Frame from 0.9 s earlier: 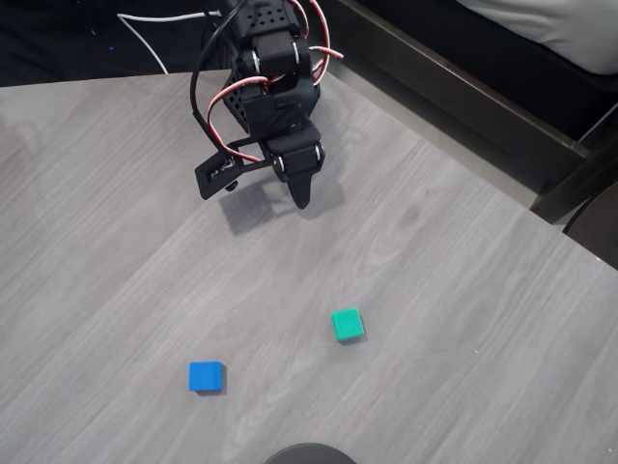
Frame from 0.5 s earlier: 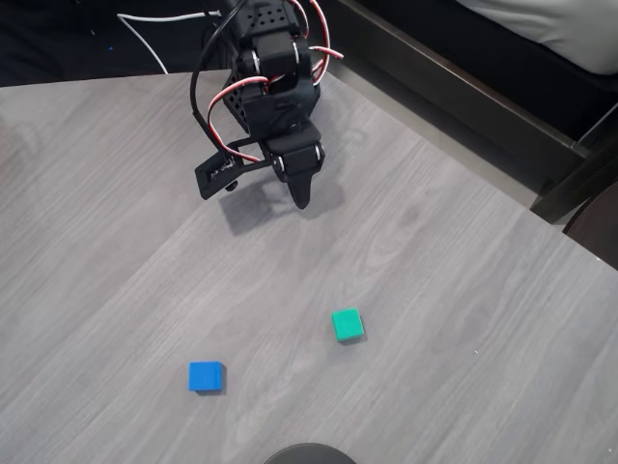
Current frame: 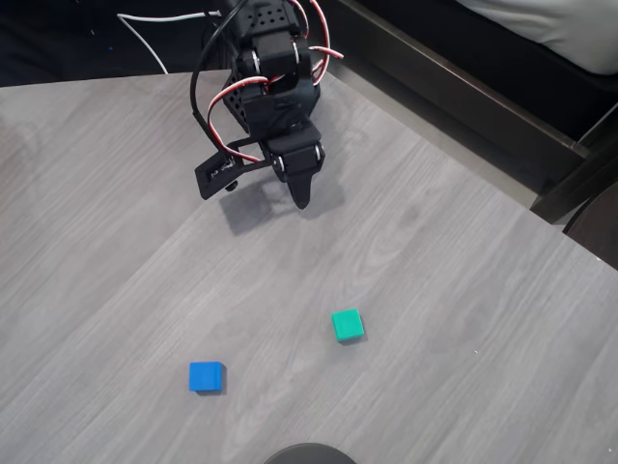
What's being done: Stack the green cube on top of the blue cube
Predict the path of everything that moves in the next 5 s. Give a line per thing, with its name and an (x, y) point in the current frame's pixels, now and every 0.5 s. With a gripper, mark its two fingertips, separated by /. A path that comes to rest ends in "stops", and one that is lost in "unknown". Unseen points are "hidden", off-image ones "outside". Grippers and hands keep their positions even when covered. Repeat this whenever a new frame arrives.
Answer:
green cube: (348, 325) (348, 325) (348, 325) (348, 325) (348, 325) (348, 325) hidden hidden hidden hidden (198, 372)
gripper: (299, 204)/(299, 204) (299, 204)/(299, 204) (299, 204)/(299, 204) (296, 205)/(296, 205) (306, 218)/(308, 223) (343, 289)/(351, 330) (344, 299)/(351, 339) (344, 310)/(349, 337) (304, 319)/(304, 337) (219, 341)/(216, 359) (203, 359)/(200, 378)

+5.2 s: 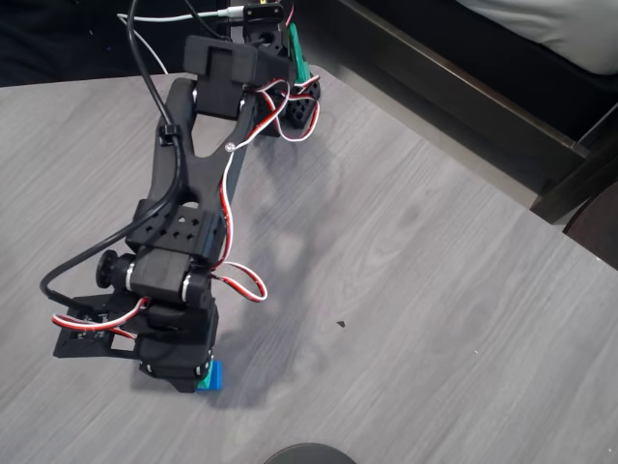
gripper: (200, 361)/(196, 380) (203, 360)/(196, 394) (214, 354)/(202, 407) (295, 263)/(297, 314) (309, 214)/(319, 243) (301, 212)/(315, 232) (292, 216)/(303, 238) (290, 216)/(290, 216) (288, 206)/(288, 206) stops

